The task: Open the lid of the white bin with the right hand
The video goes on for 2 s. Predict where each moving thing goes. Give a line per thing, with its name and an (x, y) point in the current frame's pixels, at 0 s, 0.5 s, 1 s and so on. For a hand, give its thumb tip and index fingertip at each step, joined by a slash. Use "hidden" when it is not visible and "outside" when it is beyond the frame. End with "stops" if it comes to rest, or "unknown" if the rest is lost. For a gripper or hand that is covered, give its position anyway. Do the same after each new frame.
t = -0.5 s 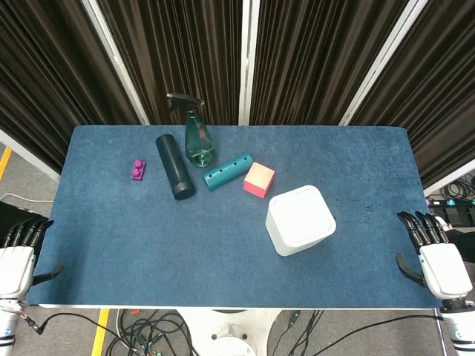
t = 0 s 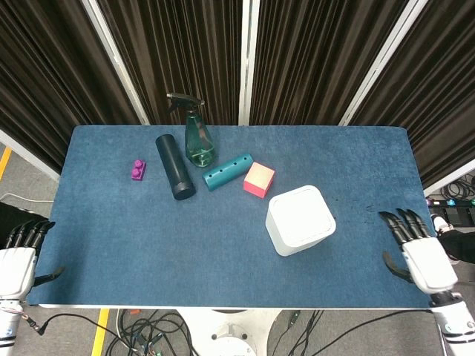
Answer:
white bin lid: (302, 216) (302, 216) (301, 215) (301, 208) (296, 185)
right robot hand: (384, 252)/(379, 213) (337, 242)/(321, 222) (323, 242)/(308, 228) (341, 244)/(327, 223) (382, 255)/(375, 217)

